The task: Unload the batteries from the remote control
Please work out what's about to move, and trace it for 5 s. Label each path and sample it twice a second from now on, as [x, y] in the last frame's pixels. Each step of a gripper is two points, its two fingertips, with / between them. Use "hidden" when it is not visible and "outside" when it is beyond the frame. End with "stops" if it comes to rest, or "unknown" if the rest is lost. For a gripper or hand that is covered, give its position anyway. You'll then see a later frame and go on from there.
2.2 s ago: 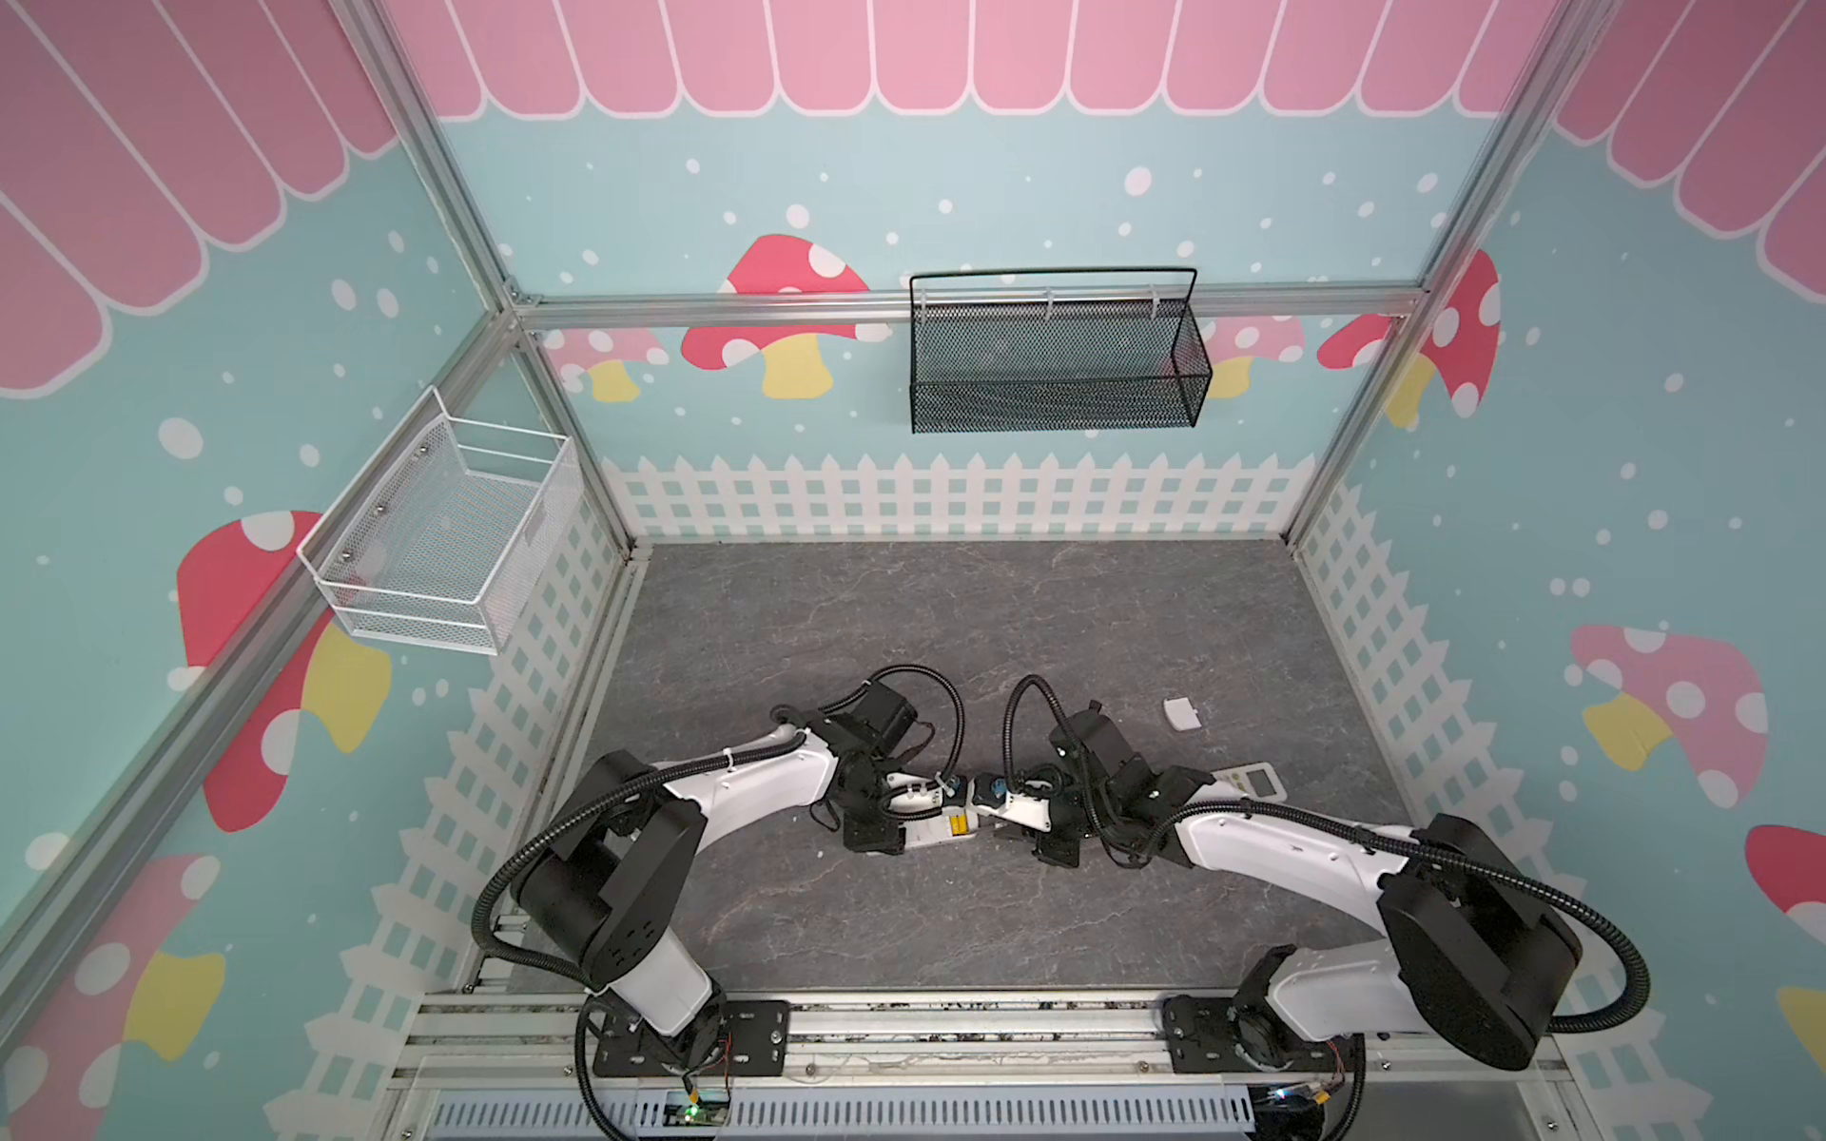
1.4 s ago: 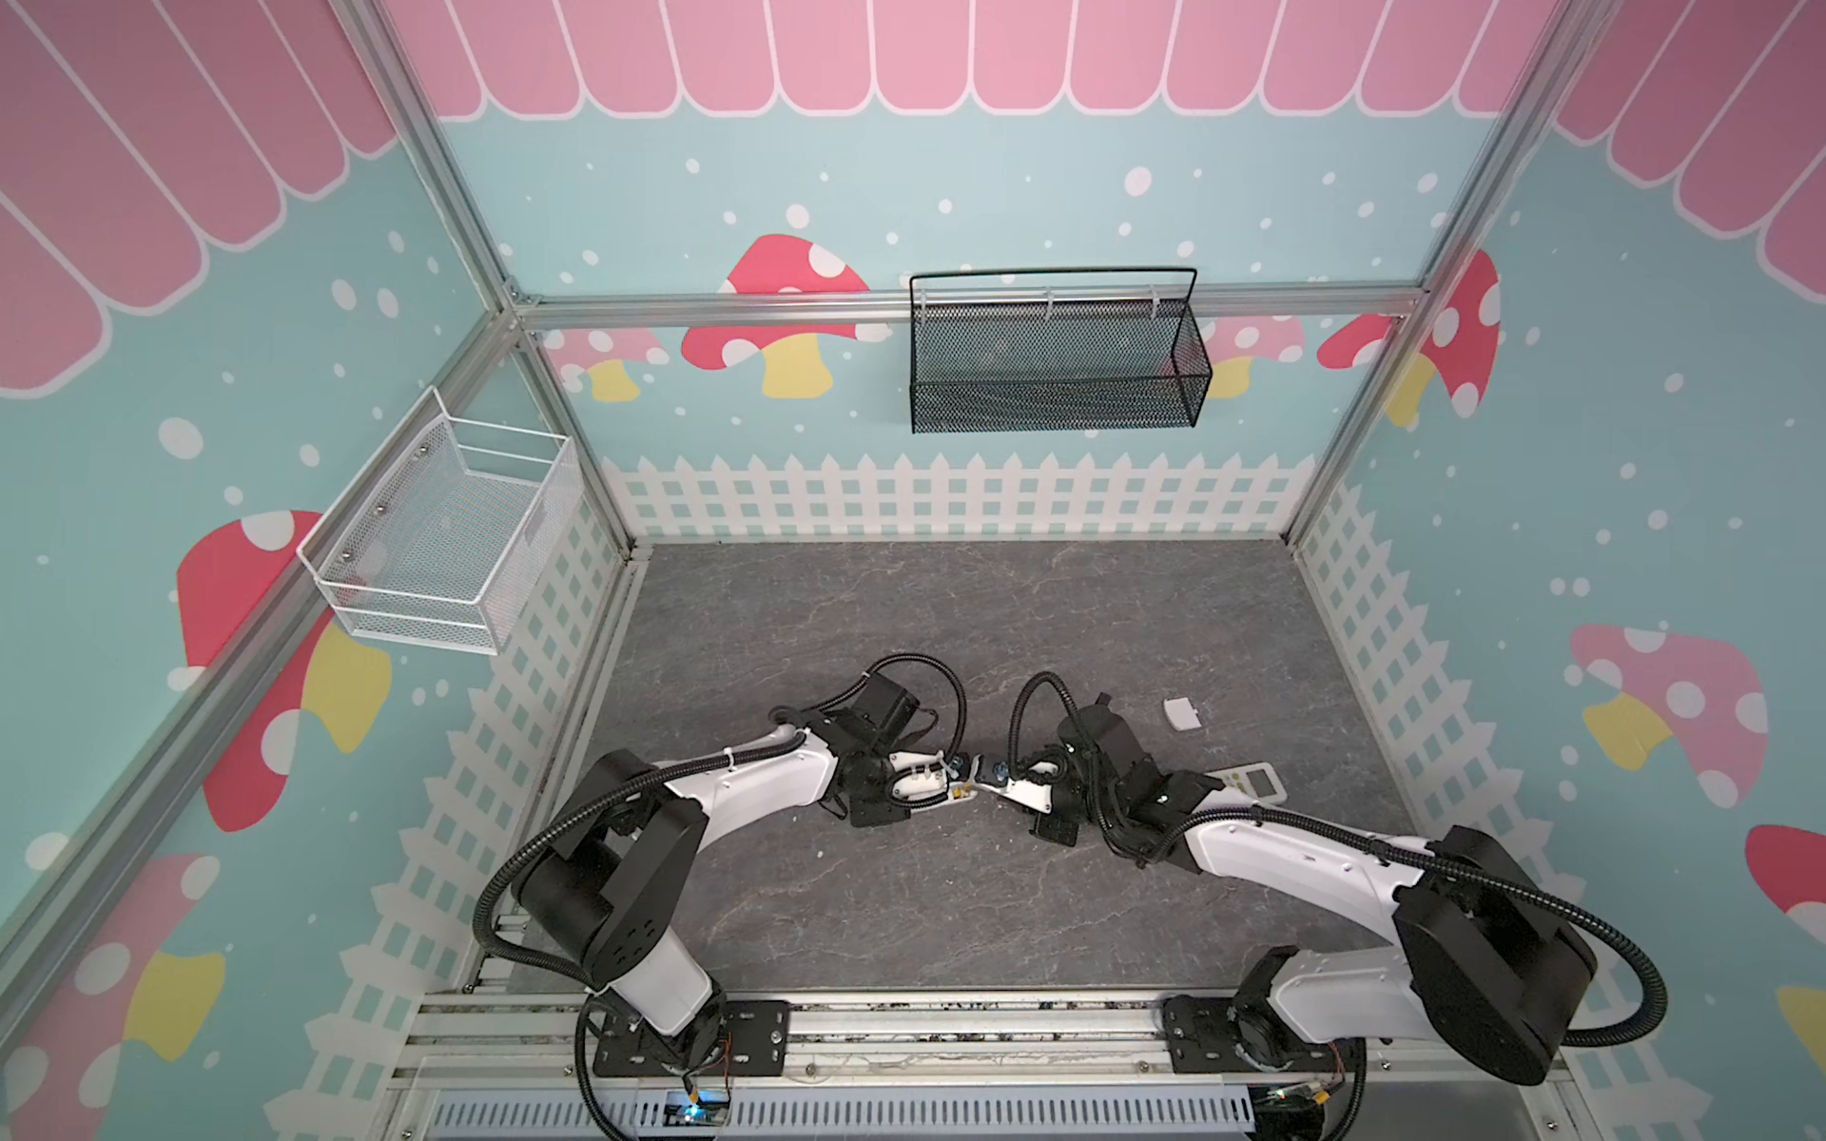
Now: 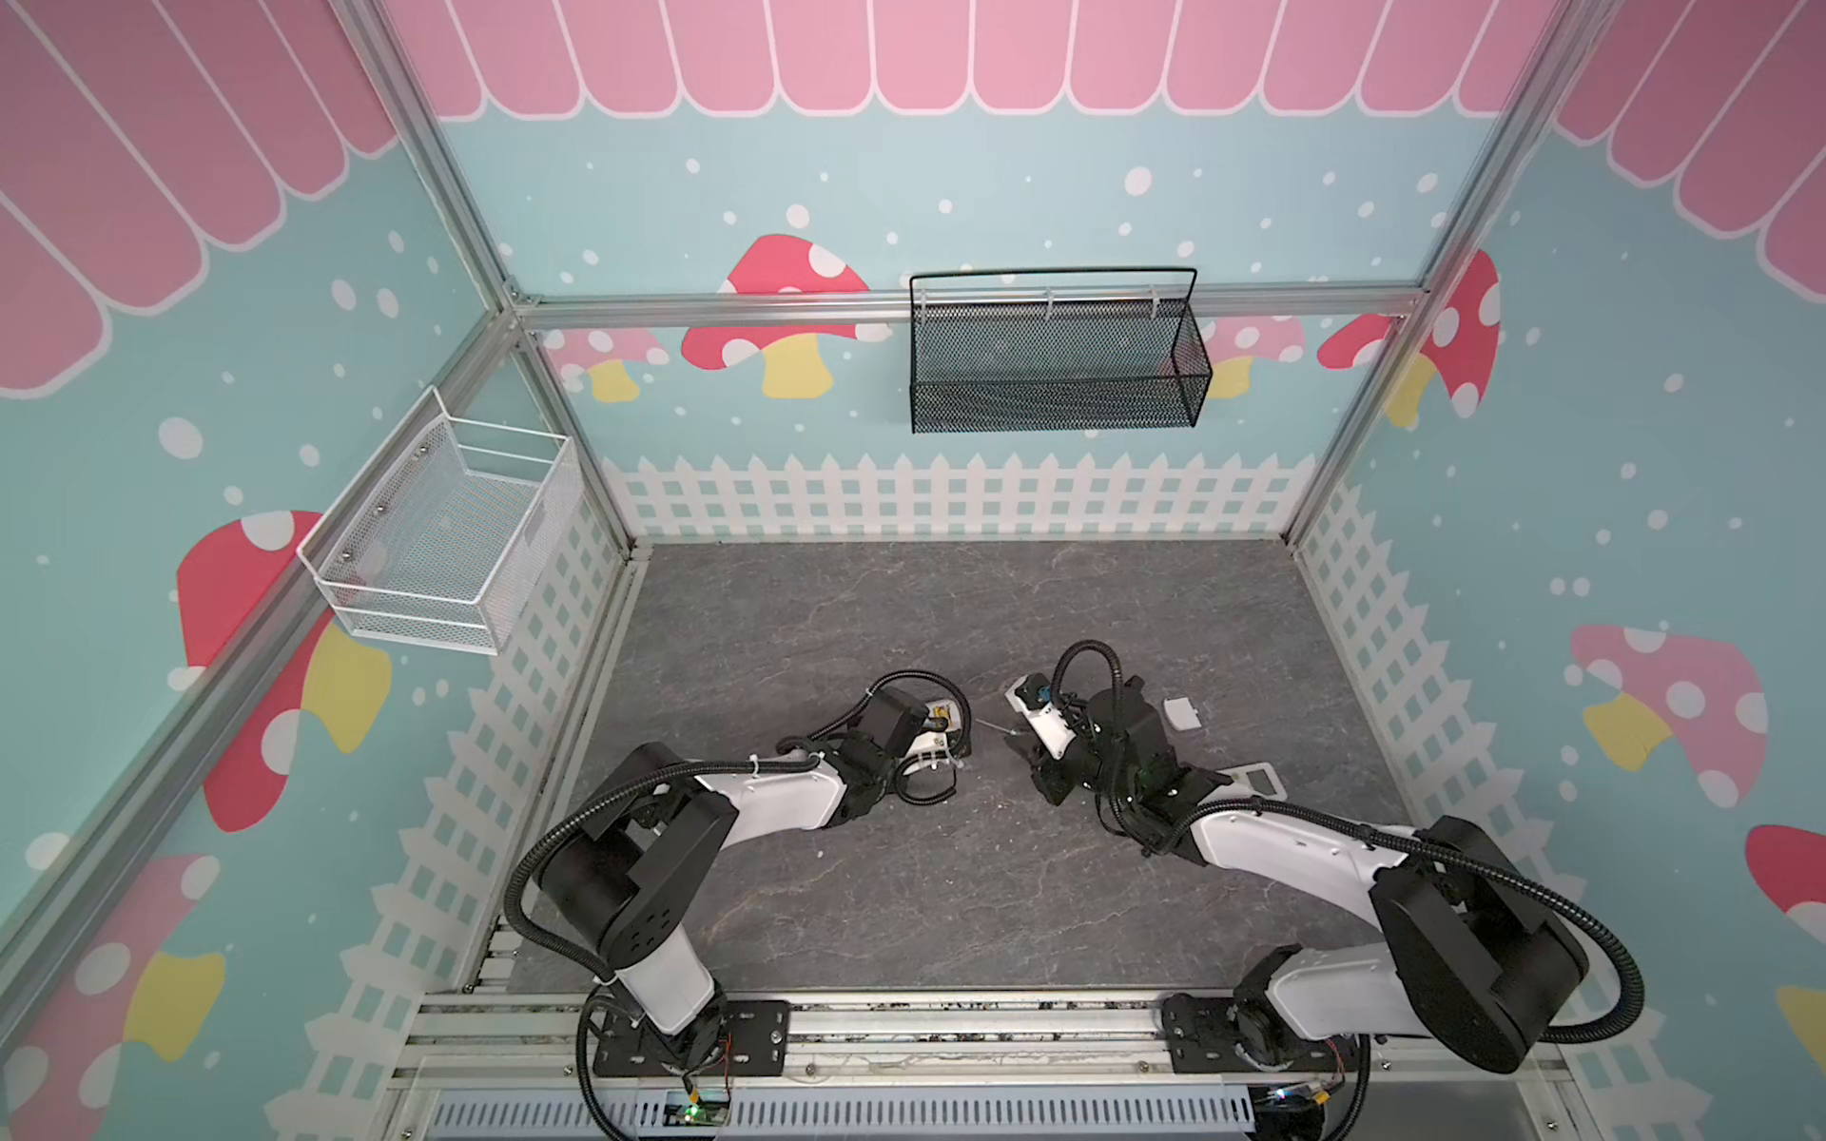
white remote control: [902, 722] [905, 713] [911, 706] [920, 702] [926, 704] [898, 679] [862, 648] [867, 678] [887, 718] [904, 759] [912, 793]
yellow battery: [939, 716] [944, 712] [949, 706] [957, 707] [963, 707] [969, 759] [976, 824] [981, 848] [980, 857] stops
yellow battery: [936, 710] [941, 707] [946, 701] [954, 699] [960, 701] [929, 665] [887, 619] [897, 656] [917, 700] [935, 745] [946, 784]
small clear-handled screwdriver: [1001, 736] [1003, 748] [1001, 760] [1001, 723] [1001, 711] [1004, 761] [1007, 824] [1017, 851] [1017, 851] [1011, 797] [1001, 757]
robot's left gripper: [887, 718]/[891, 751] [889, 704]/[891, 736] [893, 696]/[895, 726] [904, 696]/[904, 724] [911, 699]/[910, 726] [905, 696]/[905, 725] [835, 648]/[853, 678] [834, 681]/[855, 710] [854, 717]/[873, 747] [873, 749]/[886, 780] [884, 798]/[890, 833]
robot's right gripper: [1008, 739]/[1016, 731] [1015, 748]/[1023, 743] [1006, 771]/[1014, 766] [1008, 718]/[1016, 714] [998, 710]/[1006, 706] [1015, 712]/[1022, 708] [1012, 827]/[1016, 820] [1030, 862]/[1037, 857] [1025, 856]/[1031, 851] [1022, 803]/[1028, 798] [1001, 753]/[1007, 750]

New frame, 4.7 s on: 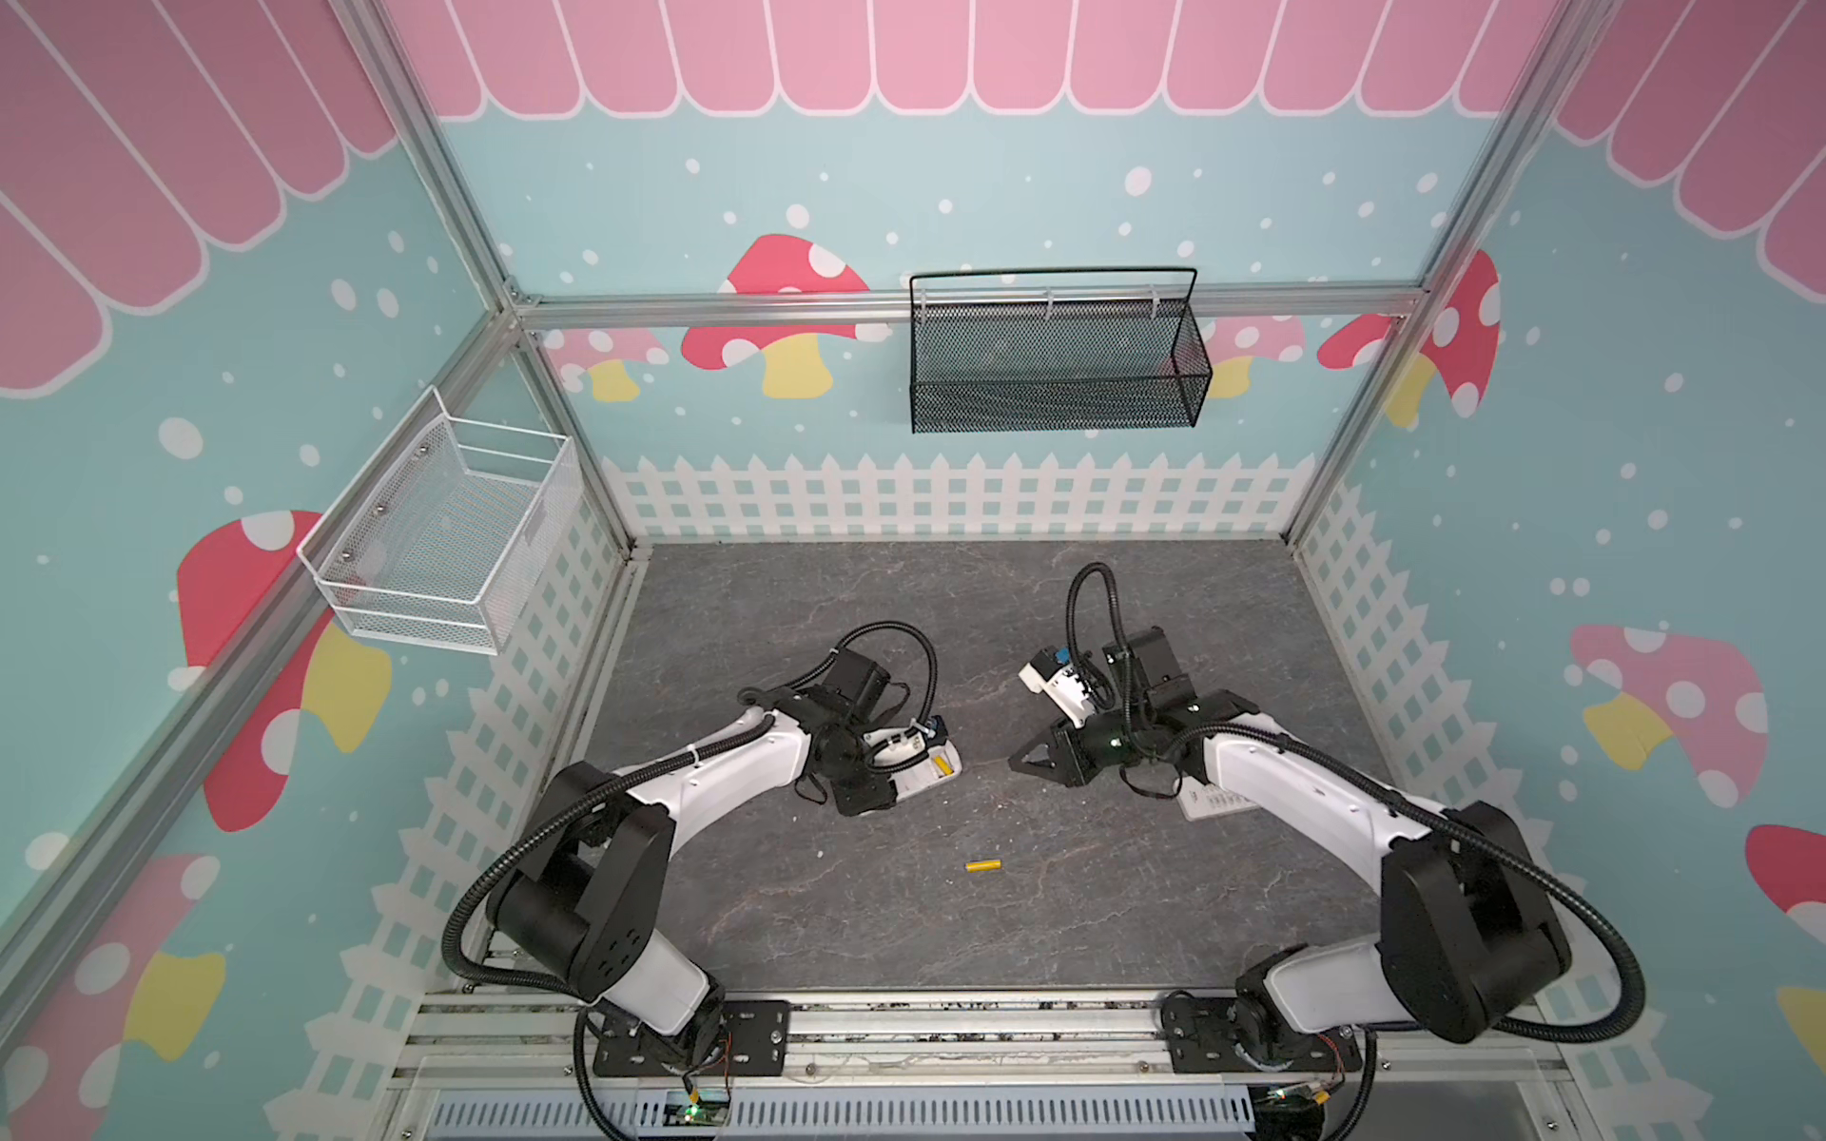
white remote control: [910, 776] [913, 804] stops
yellow battery: [941, 764] [949, 798] [951, 806] [952, 808] [953, 810] hidden hidden hidden hidden hidden hidden
small clear-handled screwdriver: [1007, 762] [998, 754] [992, 762] [987, 774] stops
robot's left gripper: [880, 768]/[890, 801] [885, 799]/[890, 834] [886, 800]/[891, 835] [887, 800]/[892, 835] [898, 793]/[906, 838] [917, 786]/[924, 831] [923, 779]/[933, 827] [934, 764]/[947, 805] [937, 766]/[950, 808] [934, 773]/[945, 811] [938, 785]/[942, 797]
robot's right gripper: [1012, 764]/[1017, 760] [1000, 756]/[1006, 754] [983, 778]/[990, 777] stops

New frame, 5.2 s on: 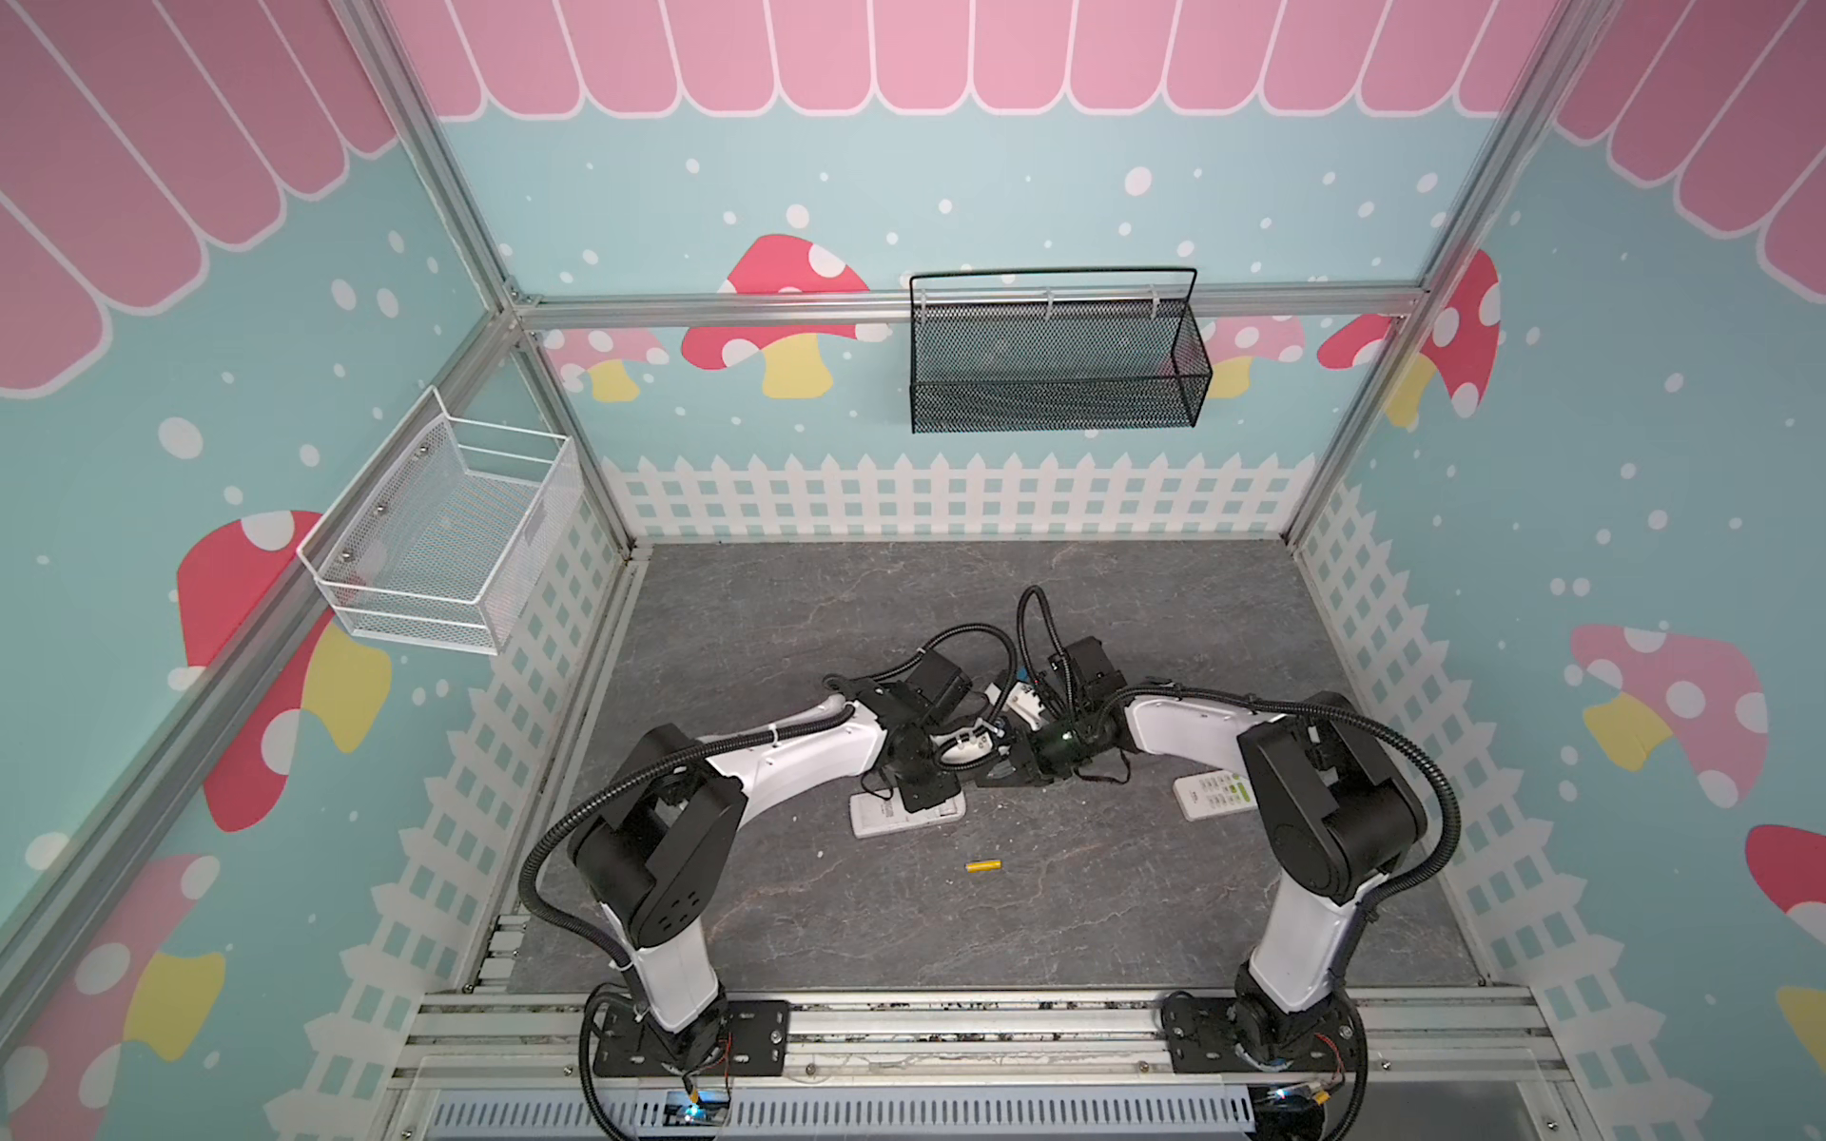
white remote control: [907, 810] [907, 810] [907, 810] [907, 810] [907, 810] [907, 810] [907, 810] [907, 810] [895, 802] [867, 782] [819, 759]
small clear-handled screwdriver: [979, 784] [1026, 752] [1059, 751] [1063, 780] [1056, 801] [1055, 797] [1074, 757] [1107, 733] [1118, 741] stops
robot's left gripper: [941, 782]/[943, 787] [959, 784]/[960, 788] [1001, 781]/[1003, 785] [999, 799]/[1004, 807] [979, 812]/[987, 826] [971, 769]/[992, 812] [912, 770]/[937, 835] [901, 773]/[927, 833] [905, 765]/[927, 811] [883, 753]/[903, 784] [809, 724]/[836, 746]
robot's right gripper: [978, 782]/[983, 782] [1018, 752]/[1024, 752] [1074, 747]/[1082, 747] [1070, 793]/[1077, 793] [1061, 809]/[1068, 809] [1062, 804]/[1069, 804] [1074, 762]/[1082, 762] [1110, 734]/[1120, 734] [1121, 733]/[1133, 735] [1116, 741]/[1133, 744] [1127, 720]/[1194, 738]

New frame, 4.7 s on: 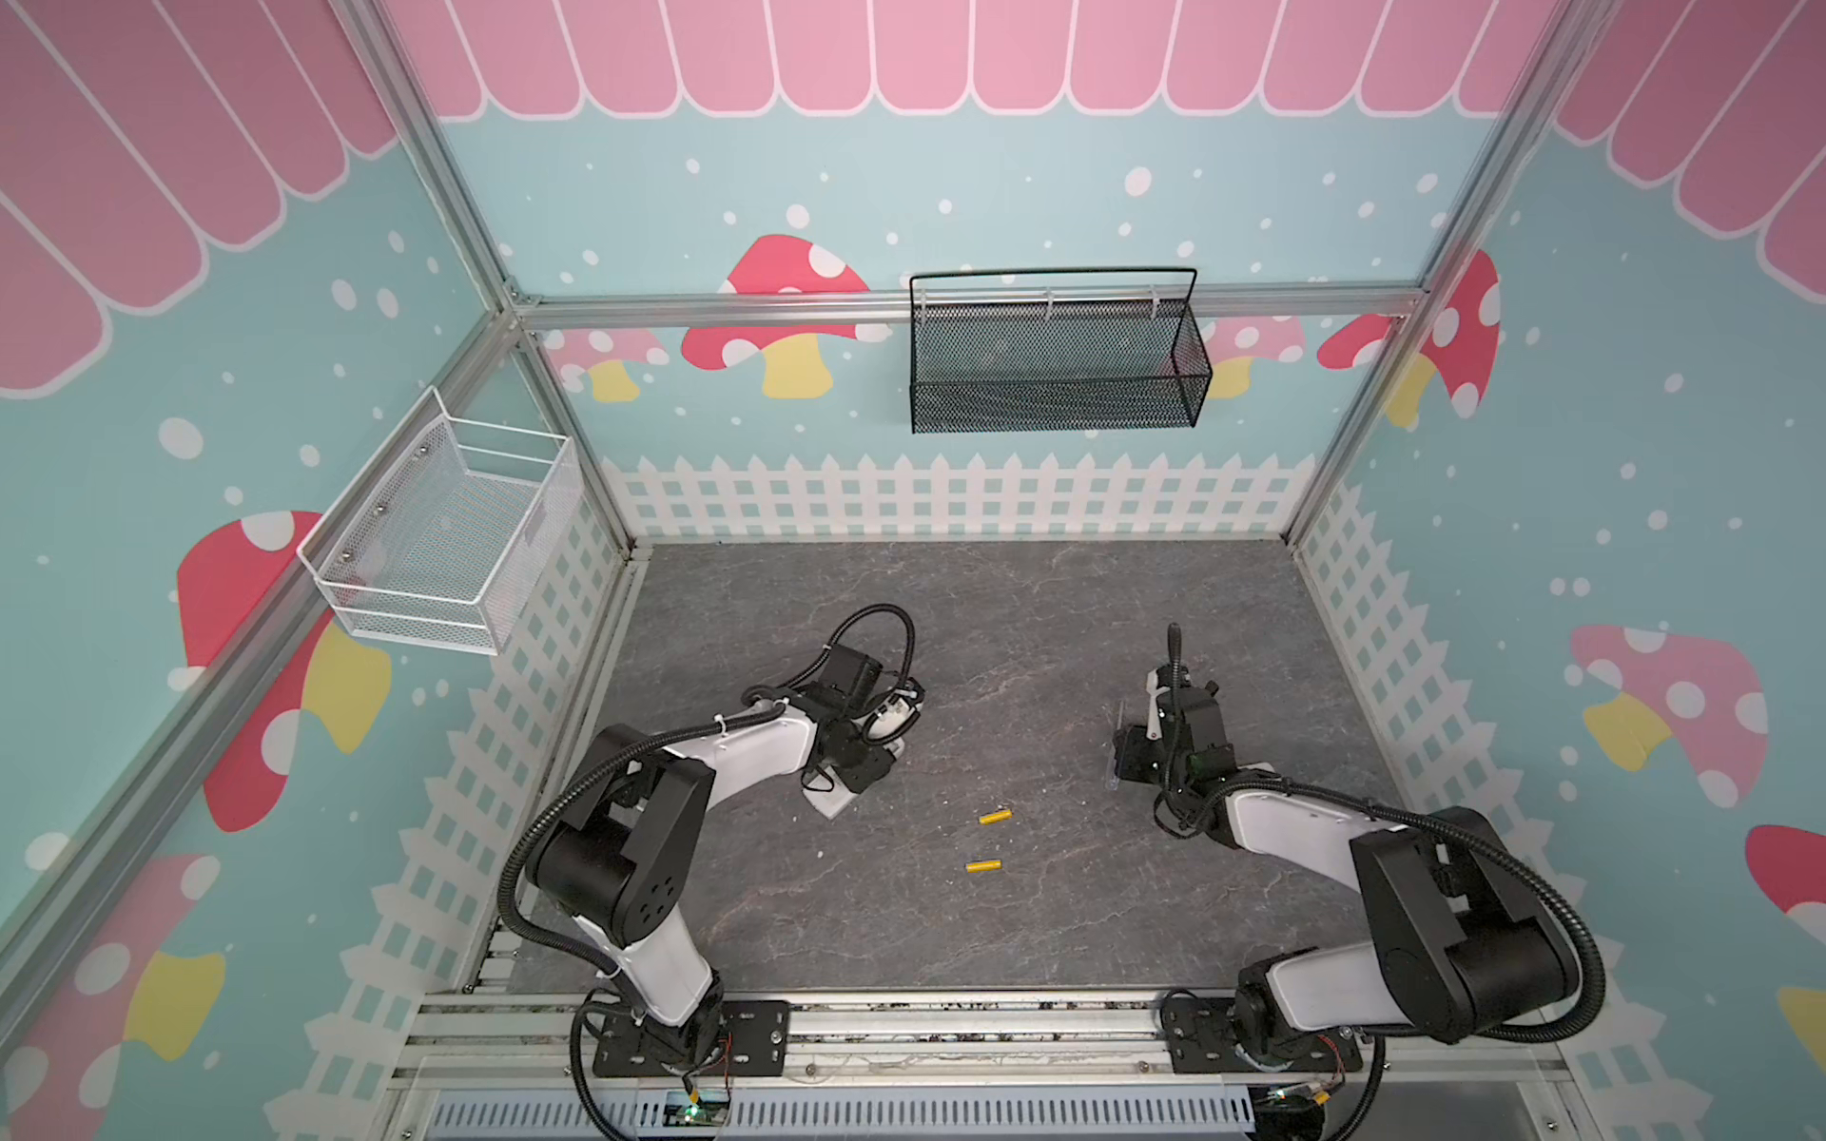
white remote control: [853, 773] [796, 749] stops
white remote control with display: [1230, 790] [1230, 790] [1230, 790] [1230, 790] [1230, 790] [1221, 787] [1215, 789] [1203, 787] [1145, 702] [1071, 660] [1006, 677]
robot's left gripper: [859, 740]/[881, 768] [780, 713]/[812, 733] [769, 694]/[823, 724] [752, 674]/[816, 698] [749, 676]/[813, 696] [741, 673]/[806, 690] [744, 674]/[808, 689] [749, 671]/[812, 686] [793, 564]/[845, 612] [888, 546]/[896, 636] [927, 606]/[892, 679]
robot's right gripper: [1116, 736]/[1137, 740] [1155, 722]/[1226, 749] [1197, 747]/[1266, 790] [1215, 759]/[1274, 813] [1203, 768]/[1258, 817] [1204, 759]/[1256, 798] [1196, 764]/[1243, 788] [1191, 769]/[1229, 787] [1152, 667]/[1189, 672] [1047, 656]/[1066, 629] [989, 691]/[988, 653]

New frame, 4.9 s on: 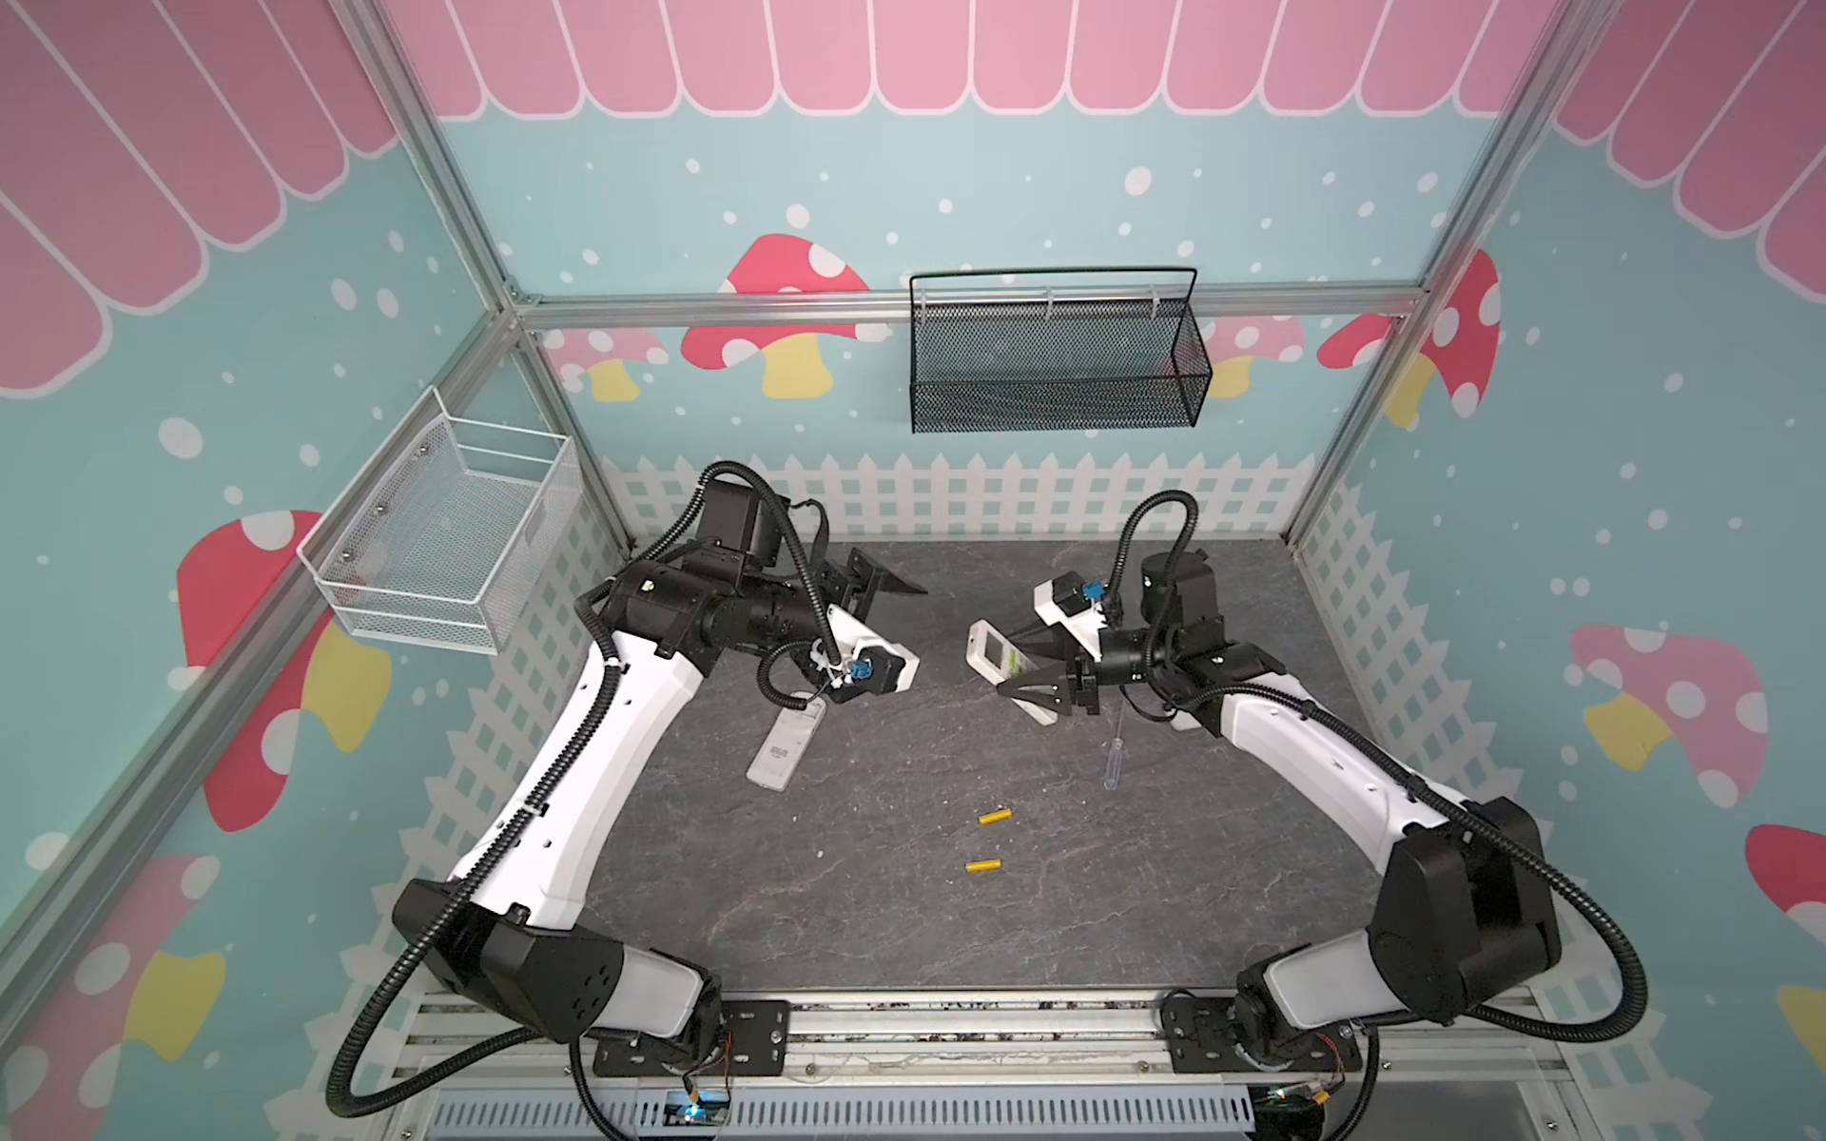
white remote control with display: [1013, 673] [980, 694] [954, 713] [956, 725] [953, 730] [945, 701] [915, 682] [887, 682] [902, 682] stops
white battery cover: hidden hidden hidden hidden hidden [984, 702] [952, 683] [927, 676] [939, 676] stops
robot's left gripper: [922, 595]/[892, 674] [936, 642]/[901, 697] [931, 674]/[913, 700] [928, 693]/[918, 706] [922, 701]/[914, 711] [912, 696]/[907, 708] [889, 678]/[896, 684] [867, 692]/[874, 692] stops
robot's right gripper: [999, 685]/[1001, 647] [955, 708]/[948, 670] [942, 723]/[932, 686] [942, 734]/[933, 698] [955, 734]/[947, 688] [1006, 711]/[1017, 661] [1016, 688]/[1040, 650] [997, 700]/[1019, 680] [963, 671]/[982, 662] [943, 674]/[960, 667] [946, 668]/[954, 665]

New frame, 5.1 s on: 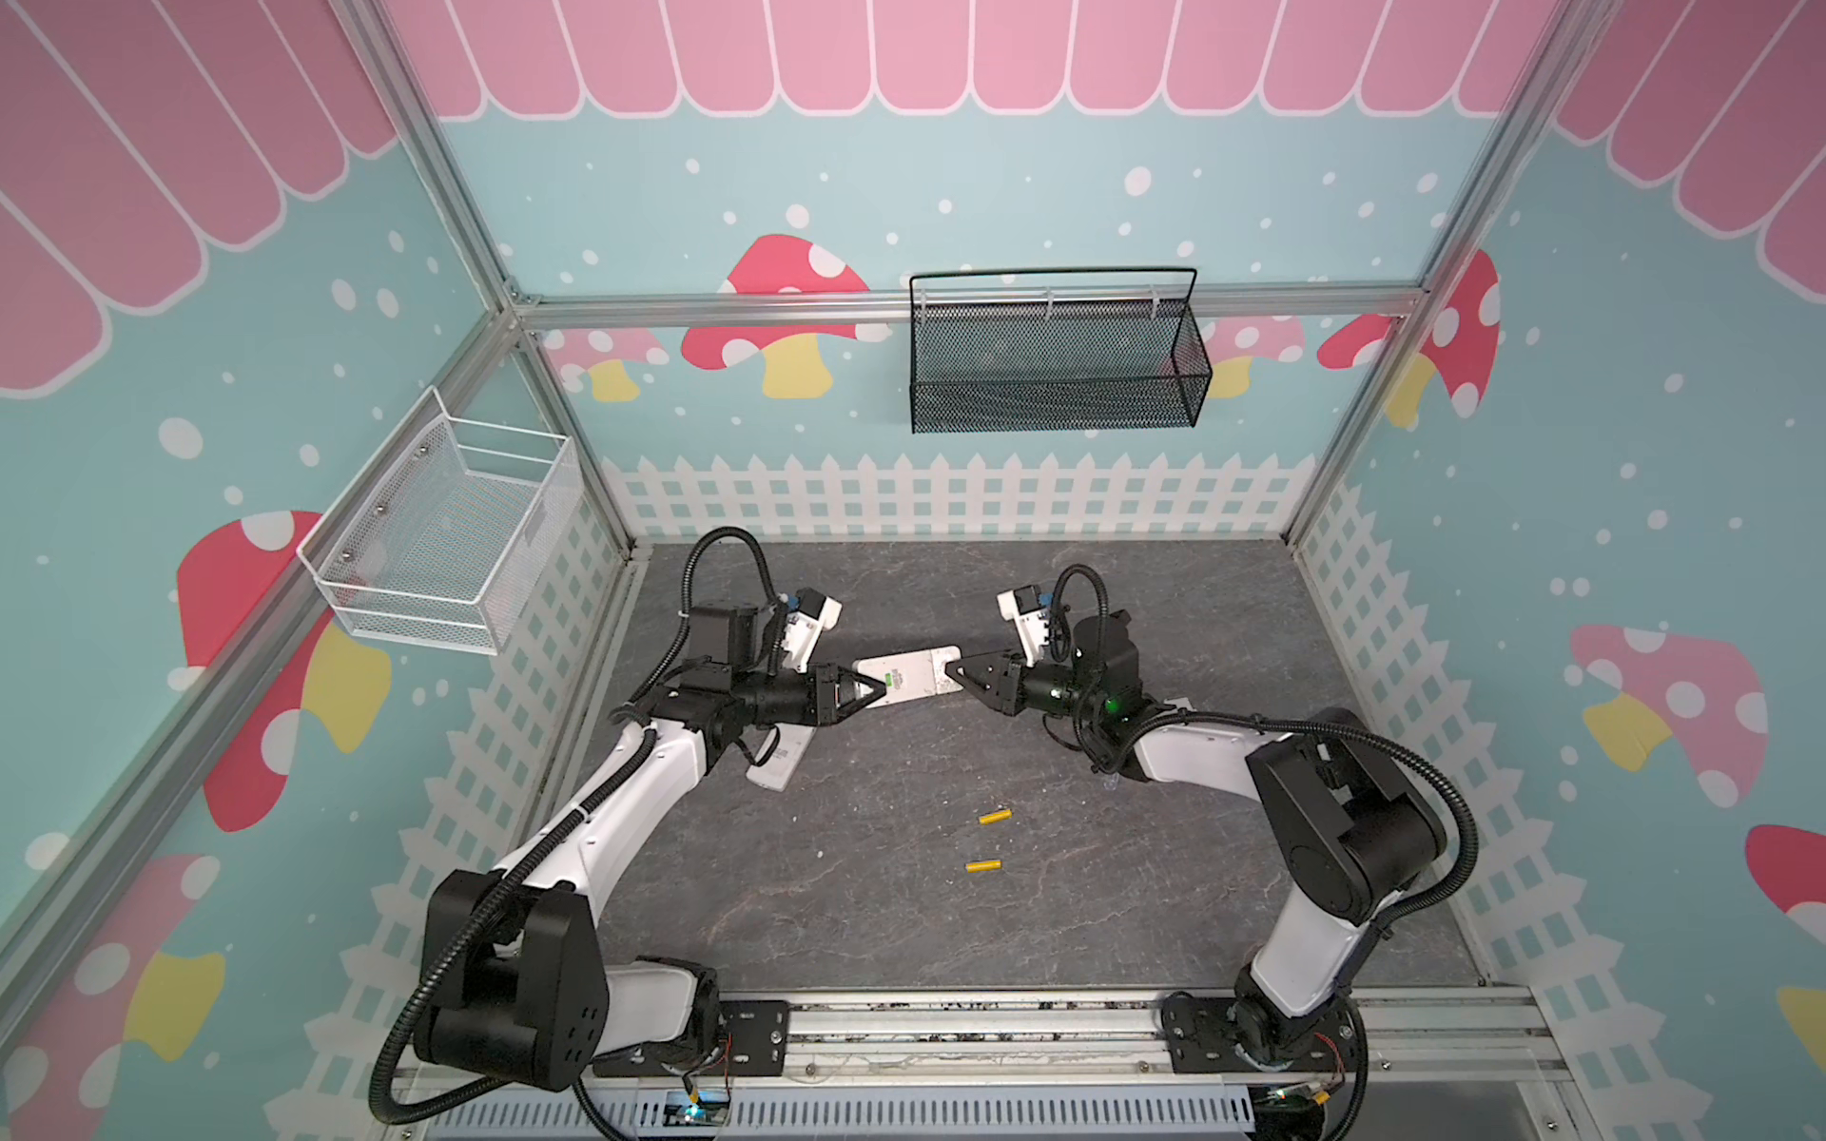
white remote control with display: [907, 673] [904, 675] [901, 678] [904, 687] [916, 706] [928, 725] [938, 737] stops
white battery cover: [947, 667] [955, 662] [963, 657] [989, 656] [1044, 661] [1100, 667] [1133, 670] stops
robot's left gripper: [878, 690]/[883, 690] [874, 689]/[880, 689] [876, 691]/[882, 691] [881, 693]/[886, 694] [902, 717]/[908, 716] [916, 733]/[923, 732] [927, 742]/[933, 741] [934, 733]/[943, 730] [894, 753]/[924, 743] [861, 722]/[910, 718] [849, 711]/[905, 716]
robot's right gripper: [947, 667]/[953, 665] [945, 667]/[948, 666] [941, 670]/[943, 669] [1021, 645]/[1022, 645] [1126, 657]/[1127, 658] [1130, 663]/[1138, 665] [1136, 654]/[1164, 660] [1096, 714]/[1128, 718] [1113, 772]/[1149, 781] [1099, 766]/[1134, 775] [1108, 766]/[1119, 769]

